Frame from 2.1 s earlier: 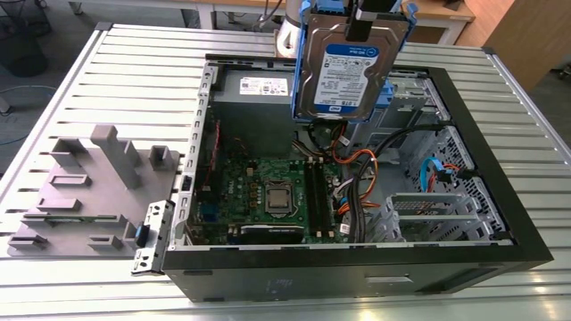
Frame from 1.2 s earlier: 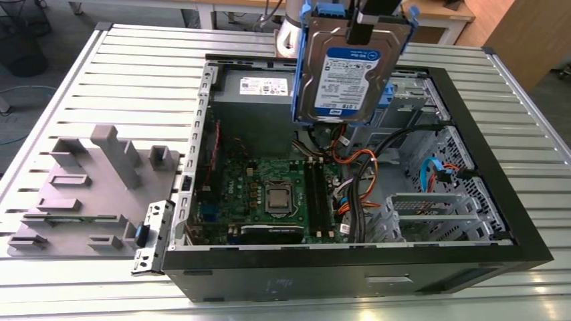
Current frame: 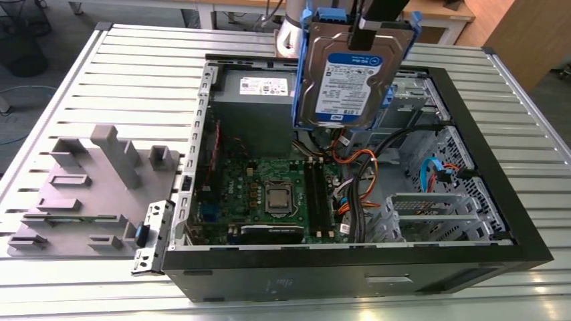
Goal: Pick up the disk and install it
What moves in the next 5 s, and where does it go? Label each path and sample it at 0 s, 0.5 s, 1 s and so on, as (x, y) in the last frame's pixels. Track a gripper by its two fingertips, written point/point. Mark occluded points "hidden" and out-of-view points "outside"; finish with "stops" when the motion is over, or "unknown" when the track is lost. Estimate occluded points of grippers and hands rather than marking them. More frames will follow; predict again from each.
hard drive in blue caddy: (350, 70) (351, 74) (353, 78) (354, 81) (356, 85) (357, 88) (359, 92) (360, 96) (362, 100) stops
black two-finger gripper: (360, 50)/(359, 40) (362, 54)/(360, 45) (363, 59)/(361, 49) (364, 63)/(362, 53) (366, 67)/(364, 57) (367, 71)/(365, 61) (369, 75)/(367, 65) (371, 80)/(369, 70) (372, 84)/(370, 74) stops

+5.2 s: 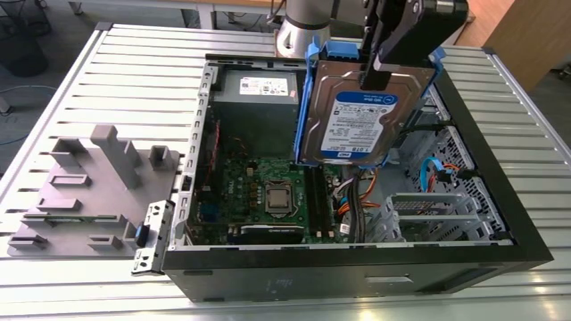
hard drive in blue caddy: (363, 103) (364, 105) (365, 106) (365, 108) (366, 110) (366, 111) (367, 112) (368, 115) (369, 118) (371, 124) (373, 129)
black two-finger gripper: (374, 89)/(372, 78) (374, 90)/(373, 80) (375, 92)/(373, 81) (376, 95)/(374, 83) (377, 96)/(375, 85) (377, 97)/(375, 86) (377, 99)/(375, 88) (378, 102)/(376, 90) (380, 105)/(377, 94) (381, 112)/(379, 100) (384, 118)/(381, 106)

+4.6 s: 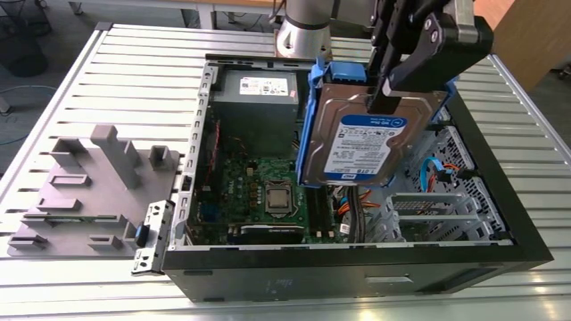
hard drive in blue caddy: (371, 125) (373, 130) (375, 133) (375, 133) (375, 134) (374, 136) (376, 137) (381, 139) (385, 140) (389, 142) (401, 142)
black two-finger gripper: (382, 113)/(379, 102) (384, 119)/(381, 107) (385, 123)/(383, 111) (385, 124)/(383, 111) (385, 124)/(383, 112) (385, 127)/(382, 114) (387, 128)/(384, 116) (392, 130)/(389, 117) (396, 131)/(393, 119) (401, 133)/(397, 120) (414, 133)/(410, 121)

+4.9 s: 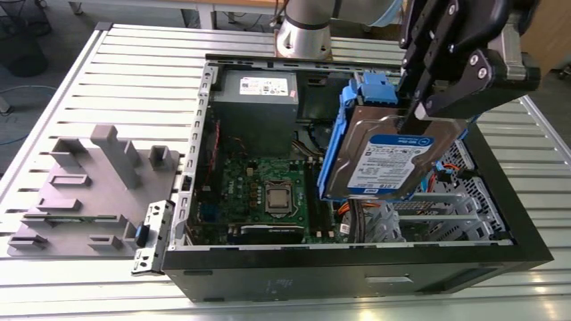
hard drive in blue caddy: (399, 142) (412, 142) (425, 143) (438, 144) (447, 144) (460, 145) (470, 146) (480, 147) (484, 148) stops
black two-finger gripper: (411, 133)/(408, 120) (425, 134)/(421, 121) (440, 134)/(435, 122) (455, 136)/(450, 123) (464, 136)/(459, 123) (480, 137)/(474, 125) (493, 138)/(487, 125) (505, 139)/(498, 126) (509, 141)/(503, 128) stops

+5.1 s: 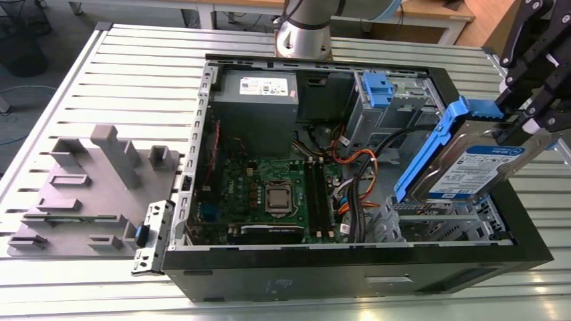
hard drive in blue caddy: (485, 152) (485, 153) (484, 154) (483, 155) (482, 156) (481, 158) (479, 159) (478, 160) (477, 161) (476, 163) (475, 166)
black two-finger gripper: (510, 145)/(504, 133) (509, 147)/(503, 134) (508, 148)/(502, 135) (508, 149)/(501, 136) (506, 150)/(500, 138) (505, 152)/(498, 139) (503, 154)/(497, 141) (501, 155)/(495, 143) (501, 156)/(494, 143) (500, 157)/(493, 145) (498, 160)/(492, 147)

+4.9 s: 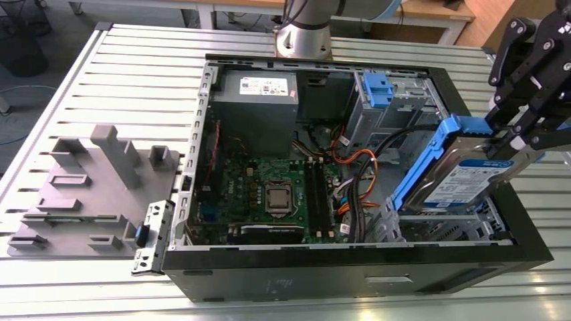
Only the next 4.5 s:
hard drive in blue caddy: (476, 165) (473, 169) (469, 174) (466, 178) (465, 178) (463, 181) (460, 184) (456, 188) (453, 192) (449, 196)
black two-finger gripper: (499, 159)/(492, 146) (495, 163)/(489, 151) (490, 168)/(484, 156) (486, 172)/(480, 160) (485, 174)/(478, 161) (481, 176)/(476, 164) (477, 179)/(472, 168) (473, 183)/(467, 172) (468, 188)/(462, 176) (463, 192)/(458, 180)

